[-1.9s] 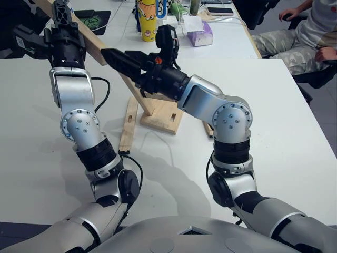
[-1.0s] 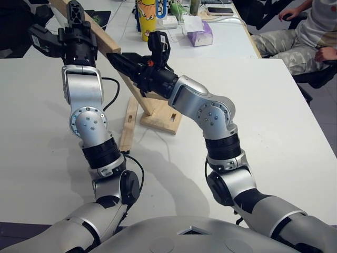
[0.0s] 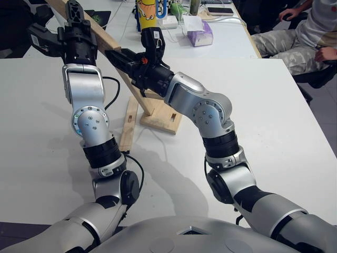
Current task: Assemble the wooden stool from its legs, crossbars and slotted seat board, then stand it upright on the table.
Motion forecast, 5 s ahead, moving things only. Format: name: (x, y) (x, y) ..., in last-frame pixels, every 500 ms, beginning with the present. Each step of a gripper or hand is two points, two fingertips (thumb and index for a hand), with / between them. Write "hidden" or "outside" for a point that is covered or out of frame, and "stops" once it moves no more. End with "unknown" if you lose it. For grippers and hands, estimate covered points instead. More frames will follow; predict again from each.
wooden stool leg with slot: (83, 23) (83, 24) (82, 14) (120, 38) (178, 25) (220, 40) (229, 57) (226, 60) (224, 76) (222, 88) (221, 87)
wooden stool leg with slot: (134, 87) (134, 87) (134, 87) (140, 93) (140, 95) (138, 95) (145, 96) (154, 99) stops
slotted wooden seat board: (165, 105) (165, 105) (165, 105) (167, 107) (168, 107) (168, 107) (170, 107) (173, 107) stops
short black-tipped wooden crossbar: (161, 96) (161, 96) (161, 96) (168, 101) (168, 101) (167, 101) (174, 101) (183, 101) stops
left gripper: (73, 1)/(77, 10) (81, 3)/(84, 13) (75, 0)/(79, 2) (61, 0)/(70, 6) (68, 18)/(56, 43) (114, 81)/(90, 89) (156, 117)/(132, 107) (176, 119)/(151, 106) (174, 120)/(149, 106) (173, 121)/(147, 105) (172, 121)/(146, 105)
right gripper: (105, 51)/(119, 49) (109, 40)/(124, 37) (107, 31)/(122, 28) (122, 6)/(133, 5) (191, 0)/(200, 0) (243, 13)/(252, 15) (254, 22)/(262, 26) (250, 27)/(258, 31) (247, 47)/(255, 52) (244, 63)/(252, 69) (241, 61)/(250, 67)

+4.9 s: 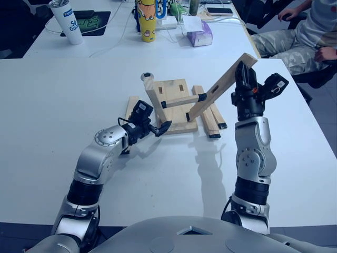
wooden stool leg with slot: (221, 87) (222, 87) (221, 88) (220, 88) (216, 88) (214, 88) (212, 88) (212, 87) stops
left gripper: (172, 121)/(146, 105) (172, 120)/(147, 104) (172, 120)/(146, 104) (172, 120)/(146, 104) (171, 120)/(146, 104) (169, 117)/(147, 105) (167, 116)/(147, 107) stops
right gripper: (241, 61)/(250, 67) (243, 61)/(251, 67) (241, 63)/(250, 69) (239, 64)/(250, 70) (233, 64)/(245, 68) (229, 66)/(241, 69) (223, 68)/(236, 70) (223, 67)/(236, 69) (223, 66)/(237, 69) (222, 66)/(235, 68) (220, 65)/(233, 66)

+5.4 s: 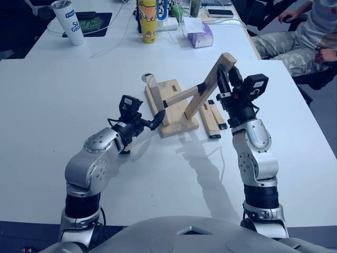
wooden stool leg with slot: (210, 86) (209, 85) (209, 85) (209, 86) (209, 86) (213, 82) (214, 79) (216, 81) stops
wooden stool leg with slot: (157, 101) (157, 102) (158, 102) (158, 102) (159, 102) (162, 94) (163, 88) stops
slotted wooden seat board: (172, 108) (172, 108) (172, 108) (172, 108) (172, 108) (178, 103) (181, 99) stops
short black-tipped wooden crossbar: (184, 95) (184, 96) (185, 97) (186, 97) (186, 97) (189, 91) (190, 87) stops
left gripper: (165, 110)/(143, 101) (167, 73)/(139, 63) (169, 61)/(140, 54) (164, 49)/(133, 44) (215, 18)/(160, 16) (221, 9)/(169, 3) (211, 27)/(174, 12) (219, 47)/(185, 29) (219, 63)/(189, 48) (210, 74)/(188, 66) (193, 74)/(184, 72)
right gripper: (220, 65)/(233, 66) (218, 64)/(231, 65) (218, 64)/(231, 65) (217, 65)/(231, 66) (219, 66)/(232, 68) (223, 61)/(236, 63) (224, 58)/(236, 59) (225, 63)/(238, 64) (228, 69)/(240, 71) (226, 70)/(237, 73) (226, 69)/(237, 72)

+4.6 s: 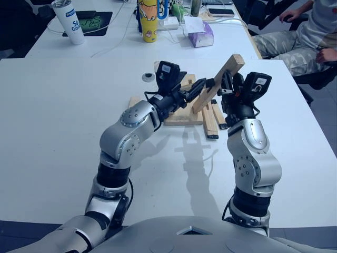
wooden stool leg with slot: (218, 83) (216, 83) (216, 83) (217, 83) (217, 83) (215, 81) (210, 79) (207, 76) stops
wooden stool leg with slot: (164, 88) (163, 85) (163, 85) (165, 85) (164, 84) (163, 80) (158, 76) (156, 74) stops
slotted wooden seat board: (183, 100) (182, 99) (182, 99) (183, 100) (183, 99) (183, 97) (180, 94) (177, 92) stops
short black-tipped wooden crossbar: (192, 87) (191, 85) (190, 85) (191, 86) (190, 85) (188, 82) (183, 79) (181, 78) stops
left gripper: (205, 79)/(187, 72) (190, 73)/(183, 72) (181, 75)/(177, 73) (182, 78)/(179, 76) (179, 80)/(175, 78) (177, 78)/(174, 75) (169, 77)/(166, 74) (171, 53)/(167, 51) (171, 49)/(168, 47) (171, 59)/(168, 57) (173, 67)/(170, 64)
right gripper: (226, 70)/(237, 73) (225, 69)/(236, 72) (225, 70)/(235, 72) (226, 70)/(235, 73) (225, 70)/(234, 73) (223, 69)/(232, 72) (216, 67)/(226, 69) (214, 64)/(224, 66) stops
hand on the left: (289, 21)/(281, 21) (286, 21)/(279, 20) (287, 23)/(280, 22) (286, 25)/(279, 25) (285, 27)/(278, 26) (284, 26)/(276, 25) (282, 23)/(275, 22) (285, 20)/(277, 20) (286, 20)/(279, 19) stops

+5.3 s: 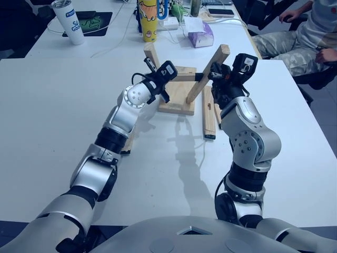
wooden stool leg with slot: (156, 73) (155, 72) (155, 72) (156, 72) (154, 73) (153, 74) (153, 74) (152, 74) (151, 73) (156, 68) (163, 62)
slotted wooden seat board: (178, 91) (177, 90) (176, 90) (177, 90) (175, 90) (174, 90) (174, 90) (174, 90) (174, 90) (178, 88) (185, 86)
left gripper: (174, 72)/(171, 69) (173, 52)/(170, 50) (175, 43)/(171, 41) (173, 24)/(168, 23) (128, 6)/(123, 5) (114, 16)/(110, 16) (115, 22)/(111, 22) (118, 24)/(114, 24) (118, 26)/(115, 26) (118, 27)/(114, 27) (118, 35)/(114, 35)
right gripper: (214, 63)/(224, 65) (212, 62)/(222, 64) (212, 61)/(222, 64) (213, 60)/(223, 63) (211, 58)/(224, 58) (220, 32)/(239, 35) (220, 16)/(235, 19) (214, 12)/(220, 12) outside outside (228, 10)/(234, 11)

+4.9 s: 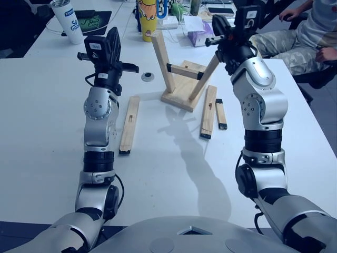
wooden stool leg with slot: (209, 72) (209, 72) (209, 72) (214, 72) (223, 73) (213, 70) (210, 69) (209, 70) (205, 74) (201, 78) (198, 81)
wooden stool leg with slot: (163, 62) (163, 62) (164, 62) (167, 64) (175, 67) (167, 78) (164, 81) (163, 81) (157, 82) (151, 83) (146, 83)
slotted wooden seat board: (185, 86) (185, 86) (185, 86) (186, 86) (189, 88) (177, 91) (174, 91) (174, 92) (172, 94) (170, 96) (168, 98)
short black-tipped wooden crossbar: (185, 72) (185, 72) (186, 72) (190, 73) (199, 76) (190, 79) (187, 80) (186, 80) (181, 83) (176, 86) (172, 88)
left gripper: (116, 27)/(113, 27) (131, 53)/(128, 52) (151, 57)/(147, 55) (162, 59)/(159, 57) (171, 59)/(168, 57) (163, 77)/(160, 76) (153, 77)/(150, 76) (146, 75)/(142, 74) (144, 79)/(141, 77) (143, 83)/(139, 81) (142, 86)/(138, 84)
right gripper: (215, 15)/(221, 16) (245, 31)/(251, 31) (228, 75)/(233, 76) (225, 72)/(229, 72) (230, 74)/(234, 74) (218, 74)/(222, 73) (218, 70)/(223, 69) (220, 67)/(225, 66) (214, 73)/(218, 71) (207, 78)/(212, 77) (202, 82)/(206, 81)
hand on the left: (288, 20)/(280, 20) outside (287, 20)/(280, 19) (287, 20)/(279, 19) (287, 20)/(279, 19) (287, 20)/(279, 19) (287, 20)/(279, 19) (286, 19)/(278, 19) (280, 19)/(272, 19) (274, 18)/(266, 18) (269, 17)/(261, 18)
hand on the right: (318, 53)/(316, 60) (318, 52)/(316, 60) (317, 52)/(315, 60) (318, 52)/(315, 60) (318, 52)/(315, 60) (318, 52)/(315, 60) (318, 52)/(315, 60) (317, 52)/(315, 59) (312, 51)/(310, 57) (308, 50)/(306, 55) (304, 49)/(303, 53)

